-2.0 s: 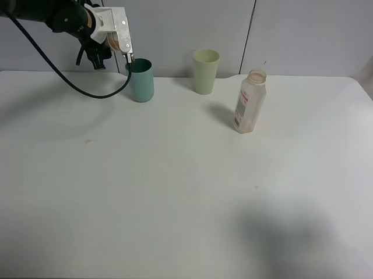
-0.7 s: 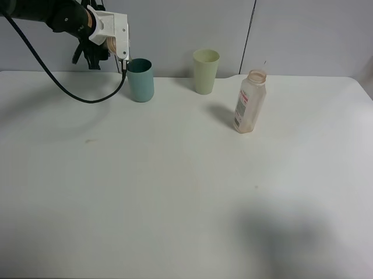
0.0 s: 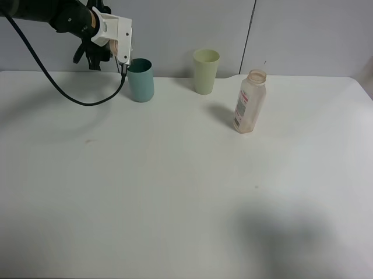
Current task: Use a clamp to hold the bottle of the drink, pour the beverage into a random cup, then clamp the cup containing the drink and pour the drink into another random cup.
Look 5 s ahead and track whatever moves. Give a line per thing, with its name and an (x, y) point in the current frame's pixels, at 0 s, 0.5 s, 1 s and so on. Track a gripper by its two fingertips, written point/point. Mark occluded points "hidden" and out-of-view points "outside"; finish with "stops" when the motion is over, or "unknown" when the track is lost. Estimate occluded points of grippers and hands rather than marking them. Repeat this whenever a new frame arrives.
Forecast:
blue and white paper cup: (105, 39) (106, 39) (107, 38) (109, 37) (110, 35) (114, 30) (112, 30) (101, 38) (88, 49) (77, 63) (66, 76)
black robot gripper: (99, 66)/(108, 11) (98, 66)/(109, 11) (104, 64)/(107, 12) (111, 63)/(105, 13) (117, 62)/(103, 14) (128, 53)/(105, 17) (130, 46)/(102, 23) (117, 49)/(91, 34) (107, 57)/(80, 45) (97, 67)/(68, 58) (88, 80)/(57, 71)

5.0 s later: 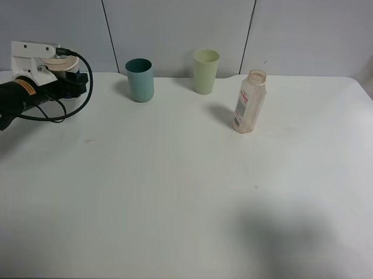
blue and white paper cup: (65, 77) (53, 89) (57, 97) (60, 105) stops
black robot gripper: (87, 81)/(57, 72) (75, 91)/(45, 83) (78, 100)/(48, 92) (80, 110)/(51, 100) (82, 108)/(52, 99) (82, 106)/(51, 99) (83, 105)/(49, 98) (85, 102)/(44, 95) (80, 85)/(37, 82) (68, 58)/(27, 62) (55, 39)/(18, 43)

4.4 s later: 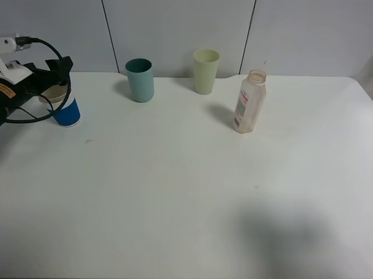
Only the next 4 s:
black robot gripper: (71, 62)/(29, 66) (58, 43)/(20, 47) (44, 24)/(11, 28) (31, 5)/(2, 9) outside outside outside outside outside

